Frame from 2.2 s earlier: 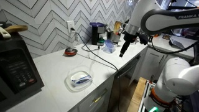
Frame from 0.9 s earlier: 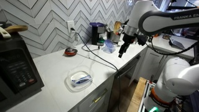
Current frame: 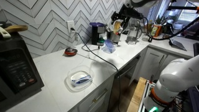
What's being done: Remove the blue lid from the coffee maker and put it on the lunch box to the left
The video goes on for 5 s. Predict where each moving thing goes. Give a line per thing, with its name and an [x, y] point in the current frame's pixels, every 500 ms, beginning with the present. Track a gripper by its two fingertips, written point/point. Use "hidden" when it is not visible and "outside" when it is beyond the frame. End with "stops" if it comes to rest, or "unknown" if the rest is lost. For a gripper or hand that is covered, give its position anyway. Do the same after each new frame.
gripper: [120, 26]/[112, 25] [119, 19]/[111, 16] [119, 19]/[110, 16] [119, 17]/[110, 15] [115, 17]/[107, 16] [112, 20]/[105, 19] [112, 21]/[104, 20] [109, 25]/[103, 23] [107, 25]/[102, 24] [105, 25]/[102, 24] [105, 25]/[103, 25]

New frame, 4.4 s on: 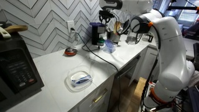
blue plastic lid: [97, 24] [97, 24] [98, 24] [100, 24] [101, 10] [94, 7] [87, 12] [84, 21] [82, 31] [78, 43] [78, 52]
gripper: [105, 25]/[102, 24] [104, 25]/[103, 24] [106, 25]/[103, 25] [108, 24]/[107, 24] [110, 10]/[110, 10] [103, 9]/[103, 8] [99, 16]/[98, 15] [97, 31]/[96, 31] [97, 31]/[96, 31] [91, 40]/[90, 40] [93, 50]/[92, 50]

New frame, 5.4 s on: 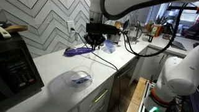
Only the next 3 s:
blue plastic lid: [79, 51] [80, 59] [81, 66] [81, 72] [78, 73] [75, 74] [74, 74]
clear plastic lunch box: [80, 77] [80, 77] [80, 77] [80, 77] [77, 76] [74, 77] [73, 77]
blue and white packet: [81, 80] [81, 80] [81, 80] [81, 80] [79, 79] [75, 79] [75, 80]
gripper: [94, 49]/[93, 49] [93, 62]/[92, 62] [96, 67]/[94, 67] [95, 67]/[94, 67] [92, 67]/[91, 67] [89, 69]/[86, 70] [94, 65]/[84, 67]

